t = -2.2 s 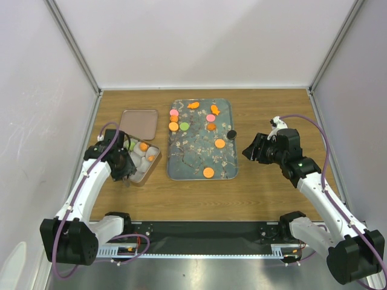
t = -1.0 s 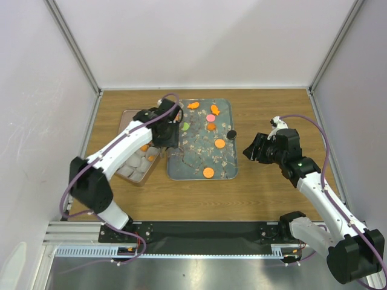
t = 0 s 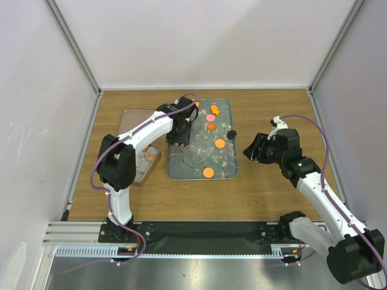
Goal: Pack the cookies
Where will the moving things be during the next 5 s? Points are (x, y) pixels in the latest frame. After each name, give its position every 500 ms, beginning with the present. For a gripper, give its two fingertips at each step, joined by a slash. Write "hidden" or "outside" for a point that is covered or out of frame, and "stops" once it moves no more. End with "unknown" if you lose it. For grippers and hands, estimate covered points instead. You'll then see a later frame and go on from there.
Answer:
metal tongs: (181, 133) (181, 133) (181, 133) (178, 131) (161, 144) (143, 160) (129, 169) (151, 150) (196, 152) (210, 151) (212, 151)
robot's left gripper: (174, 144)/(184, 145) (175, 145)/(184, 146) (176, 145)/(183, 146) (175, 142)/(182, 143) (149, 156)/(158, 156) (127, 184)/(136, 182) (128, 180)/(137, 178) (149, 160)/(159, 160) (191, 162)/(200, 165) (201, 162)/(210, 166) (202, 162)/(211, 167)

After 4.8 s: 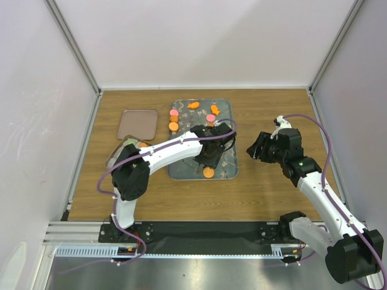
orange round cookie: hidden hidden hidden hidden (148, 144) hidden (142, 159) (142, 159) (142, 159) hidden hidden
metal tongs: (212, 151) (213, 150) (210, 148) (196, 146) (141, 172) (135, 181) (136, 179) (137, 180) (137, 180) (137, 180) (137, 177)
robot's left gripper: (201, 163)/(211, 167) (203, 162)/(211, 166) (203, 162)/(210, 165) (190, 155)/(197, 158) (139, 179)/(146, 178) (132, 190)/(140, 189) (134, 186)/(142, 185) (135, 190)/(143, 189) stops

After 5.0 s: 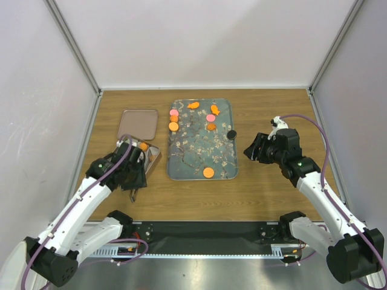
metal tongs: (137, 176) (176, 175) (196, 178) (199, 182) (198, 182) (196, 181) (188, 170) (146, 163) (122, 161) (119, 164) (118, 166)
robot's left gripper: (135, 187)/(145, 185) (172, 172)/(182, 174) (190, 188)/(199, 192) (190, 190)/(199, 194) (188, 191)/(197, 196) (187, 192)/(194, 196) (179, 180)/(186, 182) (136, 166)/(143, 165) (123, 175)/(129, 172) (119, 180)/(126, 177) (119, 182)/(126, 178)

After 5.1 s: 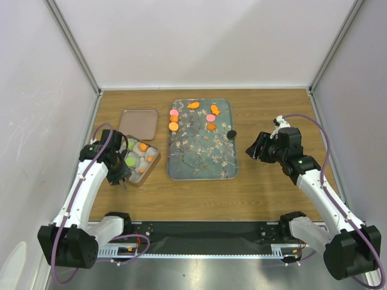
metal tongs: (118, 167) (118, 168) (117, 167) (129, 155) (161, 133) (172, 132) (177, 133) stops
robot's left gripper: (119, 183)/(126, 179) (118, 184)/(126, 179) (116, 185)/(126, 179) (121, 167)/(132, 162) (161, 141)/(172, 142) (166, 141)/(177, 143) (166, 143)/(176, 145) (166, 144)/(175, 146) (164, 148)/(173, 149) (165, 148)/(172, 149) (167, 144)/(174, 146)

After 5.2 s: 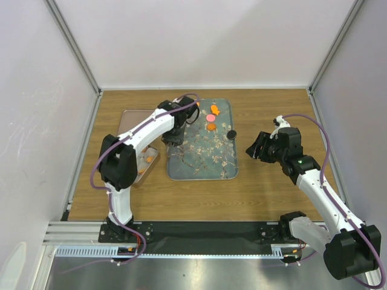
metal tongs: (176, 133) (160, 140) (138, 165) (129, 183) (126, 182) (125, 183) (125, 183) (124, 178) (137, 160) (205, 144) (262, 169)
robot's left gripper: (167, 144)/(174, 145) (156, 147)/(164, 149) (129, 179)/(137, 179) (125, 194)/(133, 192) (123, 193)/(131, 191) (124, 194)/(132, 191) (123, 195)/(133, 191) (122, 190)/(132, 186) (133, 165)/(143, 163) (209, 148)/(219, 150) (257, 173)/(265, 179)
robot's right gripper: (247, 150)/(256, 153) (247, 151)/(256, 153) (245, 152)/(254, 154) (244, 152)/(253, 154) (244, 152)/(253, 154) (244, 152)/(253, 154) (244, 152)/(253, 154) (244, 152)/(253, 154) (245, 152)/(254, 154) (271, 123)/(281, 128) (280, 112)/(291, 118)

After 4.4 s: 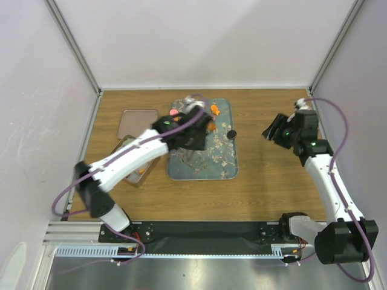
metal tongs: (197, 141) (261, 168) (266, 172) (269, 173) (271, 172) stops
robot's left gripper: (192, 144)/(202, 145) (252, 170)/(261, 176) (259, 176)/(268, 183) (258, 176)/(268, 185) (257, 174)/(270, 185) (262, 163)/(276, 176) (243, 160)/(258, 172) (198, 139)/(214, 144) (128, 104)/(140, 97) (114, 115)/(124, 110) (112, 124)/(121, 120)
robot's right gripper: (263, 134)/(273, 138) (278, 111)/(289, 118) (281, 114)/(293, 121) (282, 116)/(294, 123) (282, 116)/(294, 123) (284, 113)/(296, 120) (285, 109)/(297, 117) (276, 116)/(287, 123) (249, 131)/(260, 135) (242, 137)/(252, 141) (241, 137)/(251, 140)

